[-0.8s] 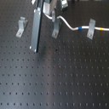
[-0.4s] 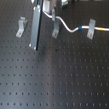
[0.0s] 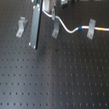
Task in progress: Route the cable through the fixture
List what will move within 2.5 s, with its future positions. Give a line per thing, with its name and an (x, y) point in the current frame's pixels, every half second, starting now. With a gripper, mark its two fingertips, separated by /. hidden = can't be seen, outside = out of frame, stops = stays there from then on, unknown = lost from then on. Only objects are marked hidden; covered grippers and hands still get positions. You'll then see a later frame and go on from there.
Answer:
white cable: (70, 32) (69, 32) (69, 32) (69, 32) (70, 30) (72, 29)
robot gripper: (53, 20)/(55, 17) (54, 20)/(55, 16) (54, 19)/(55, 16) (54, 19)/(55, 16) (52, 21)/(53, 18) (50, 22)/(52, 19)

